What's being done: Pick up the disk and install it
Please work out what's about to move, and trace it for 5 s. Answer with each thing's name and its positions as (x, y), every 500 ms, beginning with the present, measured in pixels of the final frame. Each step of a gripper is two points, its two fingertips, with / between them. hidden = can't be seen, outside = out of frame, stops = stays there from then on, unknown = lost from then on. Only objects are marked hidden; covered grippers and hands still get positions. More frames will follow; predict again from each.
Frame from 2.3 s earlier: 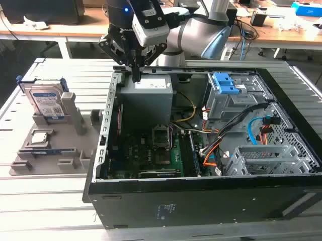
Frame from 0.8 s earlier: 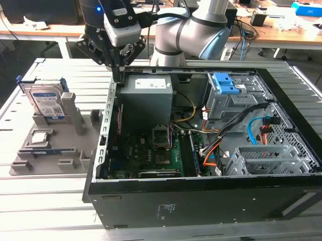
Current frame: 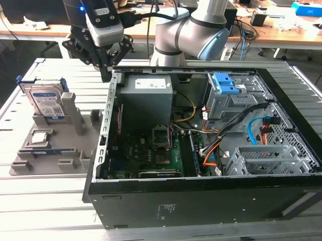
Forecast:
gripper: (109, 88)/(109, 88) (102, 89)/(102, 89) (92, 89)/(92, 89) (82, 90)/(82, 90) (70, 91)/(70, 91) (62, 91)/(62, 91) (54, 92)/(54, 92) (46, 92)/(45, 93) (38, 93)/(38, 93) (31, 94)/(31, 94) (24, 94)/(23, 94)

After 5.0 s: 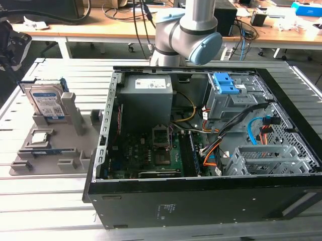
gripper: (24, 94)/(23, 94) (17, 92)/(17, 92) (11, 91)/(11, 91) (11, 90)/(10, 90) (11, 90)/(10, 90) (11, 90)/(10, 90) (10, 90)/(10, 90) stops

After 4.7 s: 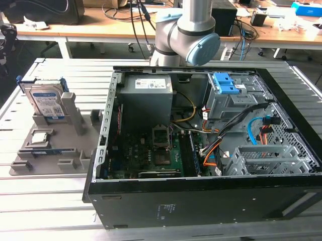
gripper: (8, 90)/(8, 90) (8, 90)/(7, 90) (7, 90)/(7, 90) (6, 90)/(6, 90) (5, 90)/(5, 91) (5, 91)/(4, 91) (4, 91)/(4, 91) stops

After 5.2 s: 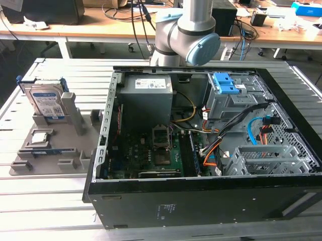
gripper: (1, 93)/(1, 93) (1, 93)/(1, 93) (2, 93)/(2, 93) (2, 93)/(2, 93) (4, 90)/outside (6, 87)/outside (8, 86)/outside (10, 86)/outside (12, 83)/(2, 96) (15, 78)/(6, 91) (18, 74)/(9, 86)

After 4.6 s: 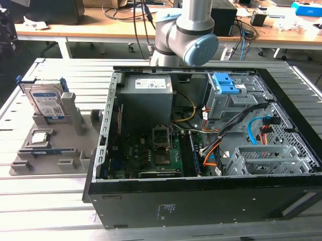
gripper: (16, 77)/(7, 90) (18, 74)/(9, 86) (19, 73)/(10, 85) (20, 73)/(11, 85) (22, 76)/(14, 88) (24, 79)/(16, 91) (27, 83)/(19, 95) (30, 87)/(22, 99) (32, 90)/(24, 102) (31, 88)/(23, 100) (34, 86)/(26, 97)

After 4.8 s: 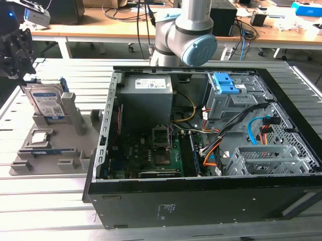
gripper: (32, 86)/(25, 98) (35, 85)/(28, 96) (37, 85)/(31, 96) (39, 86)/(33, 98) (42, 91)/(37, 102) (44, 95)/(39, 106) (46, 99)/(42, 110) (47, 99)/(43, 111) (47, 100)/(43, 111) (46, 102)/(44, 110) (46, 103)/(44, 110)

